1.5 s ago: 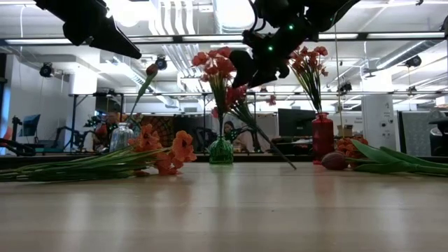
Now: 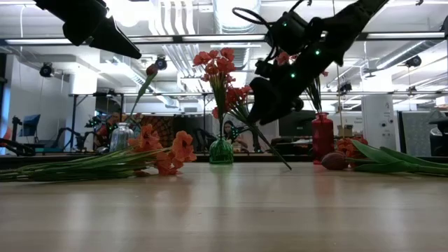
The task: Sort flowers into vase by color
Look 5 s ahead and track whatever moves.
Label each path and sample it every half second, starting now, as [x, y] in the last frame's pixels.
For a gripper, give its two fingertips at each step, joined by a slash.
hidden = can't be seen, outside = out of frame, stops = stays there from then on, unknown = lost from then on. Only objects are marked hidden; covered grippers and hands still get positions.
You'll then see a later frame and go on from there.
red flower bunch: [246, 120] [247, 120] [248, 118] [246, 109] [245, 87] [247, 75] [249, 63] [250, 55] [243, 59] [237, 64] [236, 67]
robot's right gripper: [247, 122]/[260, 123] [244, 121]/[254, 120] [248, 121]/[250, 121] [248, 112]/[248, 112] [250, 88]/[251, 88] [260, 54]/[260, 55] [265, 52]/[265, 53] [247, 63]/[248, 64] [241, 60]/[242, 60] [234, 66]/[235, 66] [235, 68]/[236, 68]

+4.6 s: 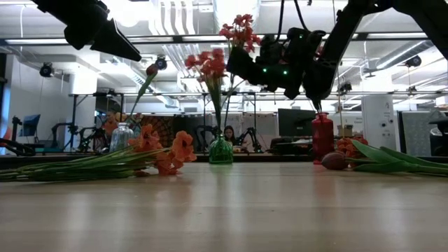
red flower bunch: [235, 64] [236, 67] [234, 70] [232, 71] [232, 73] [229, 79] [226, 94] [226, 100] [227, 102] stops
robot's right gripper: [234, 67]/[235, 67] [236, 68]/[237, 69] [235, 72]/[236, 72] [231, 72]/[231, 72] [230, 73]/[231, 74] [228, 78]/[228, 79] [226, 79]/[230, 80] [223, 82]/[230, 85] [222, 82]/[232, 85] [223, 78]/[233, 82] [223, 73]/[235, 78]

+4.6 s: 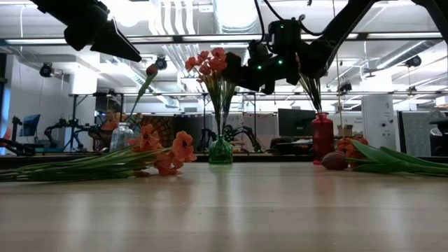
robot's left gripper: [138, 54]/[139, 59] [138, 54]/[139, 59] [138, 54]/[139, 59] [138, 54]/[139, 59] [143, 43]/[143, 42] [102, 48]/[99, 32] [55, 93]/[47, 79] [84, 68]/[77, 55] [105, 31]/[103, 26] [113, 22]/[112, 19] [118, 18]/[118, 17]
robot's right gripper: [223, 77]/[234, 81] [223, 73]/[235, 79] [224, 66]/[236, 71] [229, 49]/[241, 56] [235, 20]/[246, 29] outside/[275, 10] [302, 42]/[308, 56] [372, 110]/[380, 115] [419, 139]/[423, 141] [438, 174]/[443, 170] [422, 187]/[427, 180]

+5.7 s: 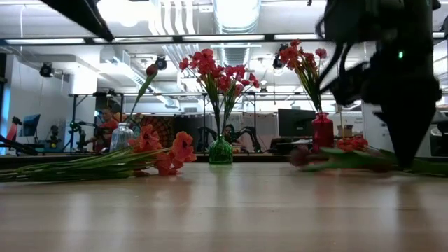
pink tulip with green leaves: [367, 161] [301, 95] [235, 29] [213, 28] [212, 25] [211, 24] [206, 21] [174, 12] [130, 24] [119, 37] [124, 44]
robot's left gripper: [111, 38]/[101, 32] outside outside outside outside outside outside outside [127, 8]/[127, 8] [121, 23]/[122, 23] [128, 29]/[128, 29]
robot's right gripper: [408, 169]/[408, 169] [298, 75]/[298, 75] outside [208, 22]/[208, 22] [206, 15]/[206, 15] [205, 11]/[205, 11] outside/[205, 9] outside/[215, 3] outside/[219, 8] stops

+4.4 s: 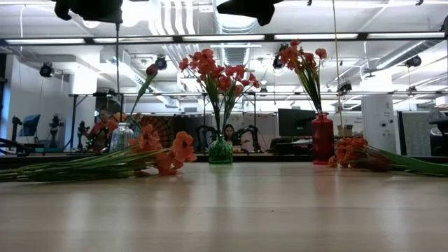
pink tulip with green leaves: [118, 35] [123, 43] [127, 48] [128, 55] [130, 62] [130, 67] [131, 71] [130, 82] [129, 99] [130, 108] [130, 109]
robot's left gripper: [120, 21]/[121, 21] [126, 29]/[127, 29] [129, 35]/[130, 35] [131, 48]/[132, 48] [133, 51]/[133, 51] [134, 55]/[135, 55] [136, 59]/[136, 59] [134, 58]/[137, 58] [132, 61]/[137, 60] [116, 63]/[124, 63] [116, 56]/[122, 52]
robot's right gripper: outside/[219, 9] outside/[219, 10] outside/[219, 12] outside/[219, 14] outside/[220, 17] outside/[220, 17] outside/[220, 17] outside/[220, 17] [219, 1]/[220, 18] [220, 3]/[221, 20] [242, 35]/[243, 52]

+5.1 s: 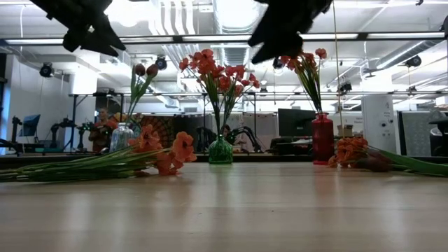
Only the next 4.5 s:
orange flower bunch with long leaves: [98, 162] [98, 162] [98, 162] [98, 162] [98, 162] [98, 162] [97, 161] [101, 135] [117, 51] [139, 5]
robot's left gripper: [118, 55]/[124, 50] [126, 49]/[128, 40] [100, 68]/[101, 58] [74, 79]/[73, 63] [35, 139]/[41, 132] [42, 161]/[45, 163] [38, 178]/[38, 181] [34, 161]/[34, 162] [122, 40]/[122, 40] outside
robot's right gripper: [249, 44]/[251, 60] [287, 78]/[292, 90] [372, 98]/[373, 105] [385, 88]/[385, 95] [377, 78]/[377, 88] [376, 77]/[374, 88] [375, 77]/[375, 88] [374, 77]/[373, 88] [344, 64]/[340, 77] outside/[271, 16]

